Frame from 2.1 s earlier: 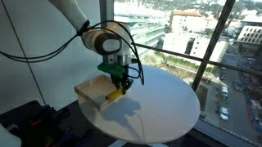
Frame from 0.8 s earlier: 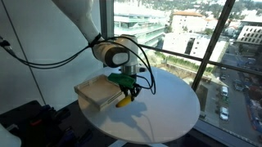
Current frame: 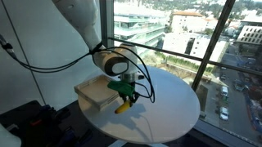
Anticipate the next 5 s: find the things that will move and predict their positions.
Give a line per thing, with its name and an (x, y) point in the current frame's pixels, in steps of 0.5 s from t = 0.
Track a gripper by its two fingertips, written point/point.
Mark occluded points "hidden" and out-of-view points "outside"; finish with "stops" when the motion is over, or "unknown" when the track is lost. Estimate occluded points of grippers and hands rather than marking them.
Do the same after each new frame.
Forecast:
yellow banana: (124, 107) (122, 111) (120, 116) (120, 117) stops
gripper: (131, 106)/(125, 104) (129, 111)/(124, 108) (127, 115)/(122, 112) (127, 116)/(122, 113) (129, 117)/(120, 112) (130, 116)/(118, 110) (129, 113)/(118, 107) (130, 110)/(118, 104) (129, 107)/(117, 101) (128, 102)/(115, 96) (124, 97)/(111, 92)

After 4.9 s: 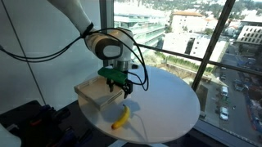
gripper: (125, 98)/(112, 92) (122, 93)/(109, 88) (119, 90)/(106, 84) (116, 88)/(104, 82) (113, 84)/(101, 78) (110, 80)/(99, 74) (107, 76)/(96, 71) (105, 72)/(94, 68) (103, 69)/(92, 65) (101, 66)/(90, 62) (99, 63)/(87, 60)

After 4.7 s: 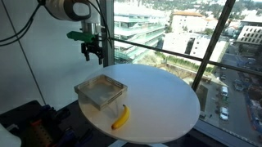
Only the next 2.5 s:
gripper: (100, 65)/(88, 61) (97, 63)/(86, 60) (95, 61)/(83, 59) stops

